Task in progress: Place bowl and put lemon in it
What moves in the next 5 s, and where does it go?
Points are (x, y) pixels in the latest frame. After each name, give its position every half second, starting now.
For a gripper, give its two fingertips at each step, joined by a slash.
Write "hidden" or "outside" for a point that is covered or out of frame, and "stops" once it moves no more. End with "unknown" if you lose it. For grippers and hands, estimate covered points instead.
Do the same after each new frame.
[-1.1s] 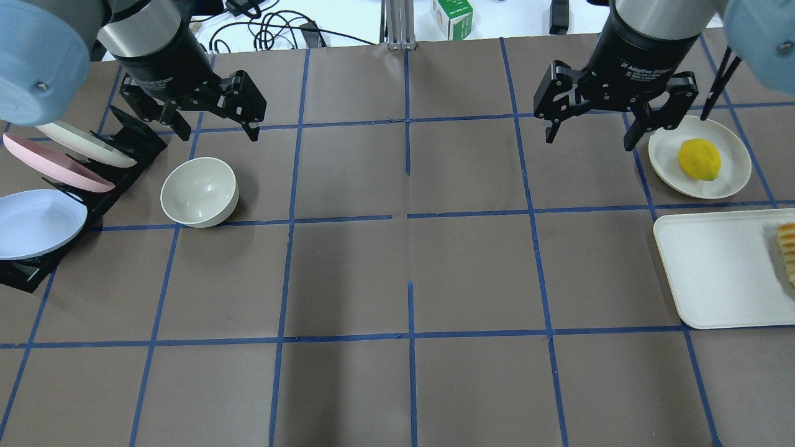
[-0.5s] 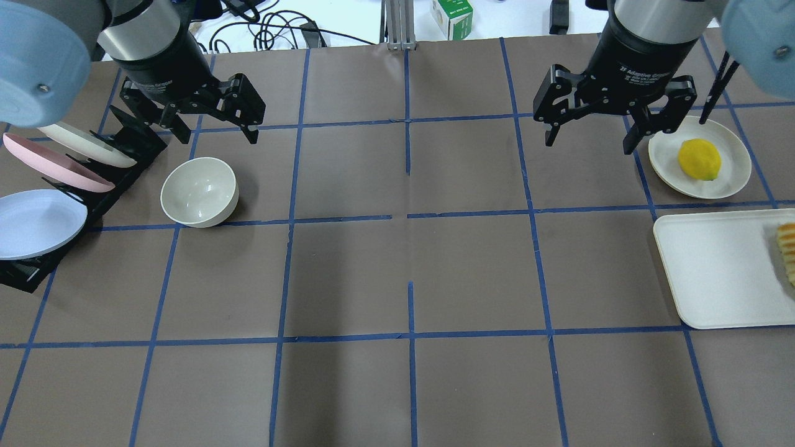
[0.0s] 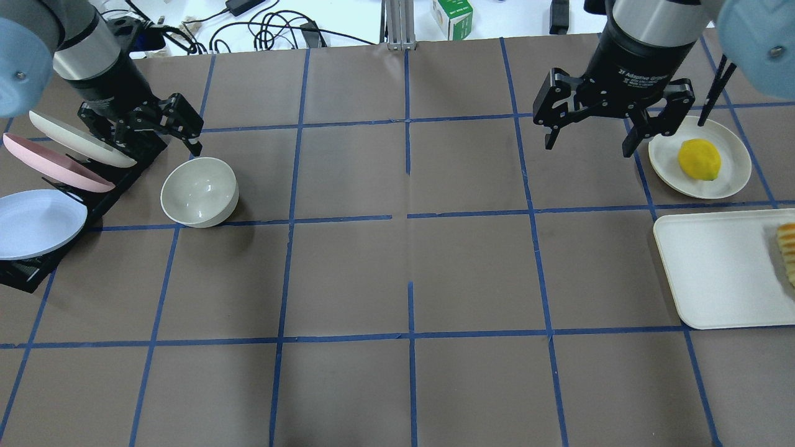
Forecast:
white bowl: (200, 192) (200, 192) (200, 192) (200, 192) (201, 192) (204, 189) (224, 184) (308, 178) (370, 182) (392, 189) (399, 195)
yellow lemon: (699, 159) (699, 159) (699, 159) (699, 159) (700, 159) (701, 162) (706, 162) (704, 151) (659, 138) (613, 134) (576, 135)
robot's left gripper: (146, 155)/(198, 152) (136, 180)/(178, 179) (149, 204)/(187, 205) (158, 200)/(189, 199) (167, 201)/(182, 200) (173, 199)/(173, 199) (195, 191)/(195, 191) (283, 188)/(283, 188) (342, 192)/(342, 192) (364, 200)/(364, 200) (373, 211)/(373, 211)
robot's right gripper: (550, 146)/(621, 153) (564, 156)/(632, 163) (639, 134)/(698, 140) (671, 125)/(721, 122) (678, 141)/(723, 135) (673, 155)/(715, 150) (686, 162)/(716, 157) (684, 149)/(718, 144) (639, 136)/(677, 133) (581, 131)/(620, 131) (528, 132)/(566, 136)

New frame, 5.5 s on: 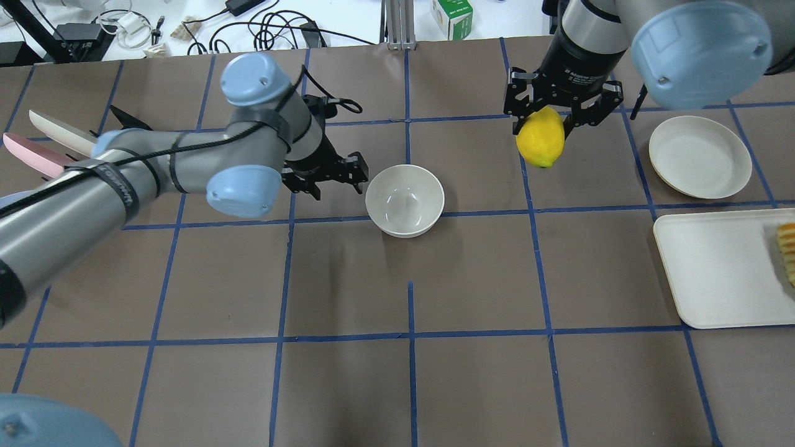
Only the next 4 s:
yellow lemon: (540, 137) (506, 155) (437, 175) (420, 191) (410, 201) stops
robot's left gripper: (325, 197)/(358, 191) (217, 169)/(266, 168) (181, 166)/(238, 168) (188, 170)/(249, 172) (187, 170)/(249, 171) (180, 156)/(243, 156) (184, 139)/(245, 138) stops
robot's right gripper: (516, 132)/(557, 138) (487, 147)/(526, 153) (418, 170)/(452, 173) (396, 192)/(428, 194) (394, 198)/(425, 200) (386, 191)/(430, 194) (412, 175)/(461, 177) (493, 175)/(554, 179) (535, 184)/(599, 189)

